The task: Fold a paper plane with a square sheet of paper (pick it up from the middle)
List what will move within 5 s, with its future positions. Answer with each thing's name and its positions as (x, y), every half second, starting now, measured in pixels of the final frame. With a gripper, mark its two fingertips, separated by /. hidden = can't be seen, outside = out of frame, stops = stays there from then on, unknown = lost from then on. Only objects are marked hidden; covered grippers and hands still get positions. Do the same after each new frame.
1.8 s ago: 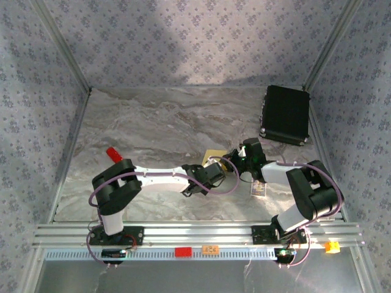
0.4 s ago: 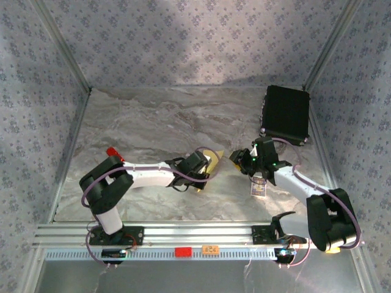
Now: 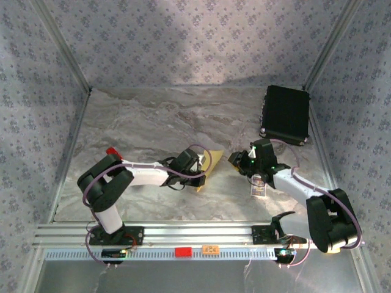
robot's right gripper: (228, 160)/(232, 164) (219, 161)/(222, 163) (207, 163)/(209, 164) (203, 164)/(204, 165) stops

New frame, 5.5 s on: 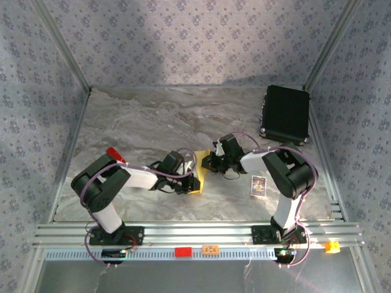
robot's left gripper: (200, 190)/(201, 189) (197, 181)/(199, 181) (206, 174)/(207, 173) (206, 180)/(206, 179) (205, 183)/(205, 183) (205, 188)/(205, 188) (204, 189)/(204, 189) (204, 190)/(204, 190) (203, 190)/(203, 190) (201, 194)/(201, 194) (196, 201)/(196, 201)

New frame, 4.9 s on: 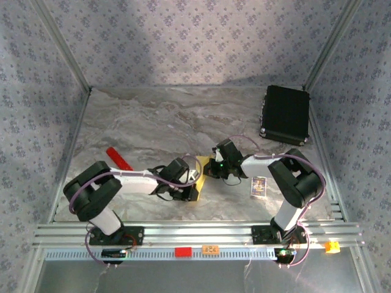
robot's left gripper: (198, 199)/(198, 199) (194, 184)/(194, 184) (204, 178)/(204, 178) (203, 180)/(203, 180) (203, 180)/(203, 180) stops
robot's right gripper: (204, 173)/(205, 173) (205, 171)/(205, 171) (205, 171)/(205, 171) (211, 162)/(212, 162) (201, 165)/(202, 165) (206, 162)/(208, 163) (210, 158)/(212, 159) (216, 153)/(217, 153) (211, 148)/(212, 149) (205, 167)/(206, 168) (206, 167)/(206, 167)

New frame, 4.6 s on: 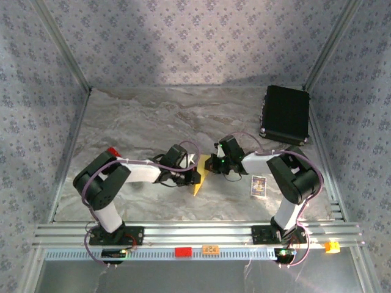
robot's right gripper: (205, 167)/(206, 167) (206, 166)/(206, 167) (206, 163)/(207, 163) (201, 178)/(202, 178) (204, 175)/(205, 176) (204, 175)/(204, 176) (212, 163)/(213, 163) (205, 161)/(206, 162) (215, 154)/(216, 155) (217, 146)/(219, 146) (207, 162)/(208, 162)

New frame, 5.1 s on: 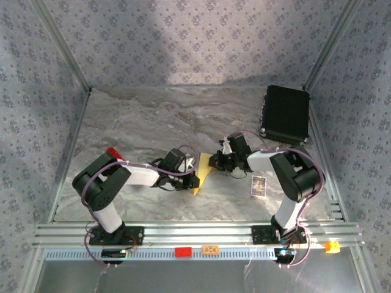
robot's left gripper: (200, 186)/(200, 186) (208, 175)/(208, 175) (207, 181)/(207, 181) (203, 184)/(203, 184) (198, 188)/(198, 188) (194, 175)/(194, 175) (193, 174)/(194, 174) (194, 177)/(195, 177) (195, 177)/(197, 177) (196, 179)/(199, 178) (198, 180)/(201, 179)
robot's right gripper: (208, 164)/(209, 164) (209, 165)/(209, 165) (209, 165)/(209, 165) (209, 165)/(209, 165) (209, 165)/(209, 165) (209, 165)/(210, 166) (214, 165)/(216, 166) (212, 173)/(214, 174) (209, 175)/(212, 176) stops

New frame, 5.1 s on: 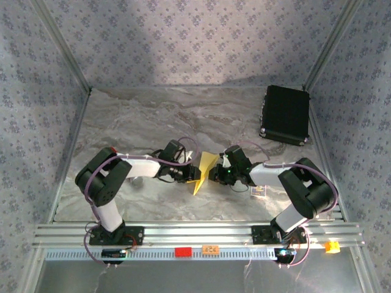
yellow folded paper: (206, 168) (206, 168) (203, 167) (195, 165) (189, 163) stops
robot's left gripper: (198, 180)/(201, 179) (200, 180)/(203, 180) (202, 181)/(202, 181) (197, 170)/(197, 170) (186, 175)/(187, 175) (186, 176)/(188, 176) (186, 177)/(188, 177) (185, 177)/(188, 177) (187, 175)/(193, 176) stops
robot's right gripper: (208, 177)/(210, 178) (206, 177)/(208, 178) (206, 177)/(208, 178) (214, 172)/(217, 173) (217, 173)/(220, 174) (217, 173)/(220, 174) (217, 173)/(220, 175) (217, 174)/(220, 175) (218, 174)/(221, 175) (219, 173)/(222, 174) (222, 172)/(225, 173)

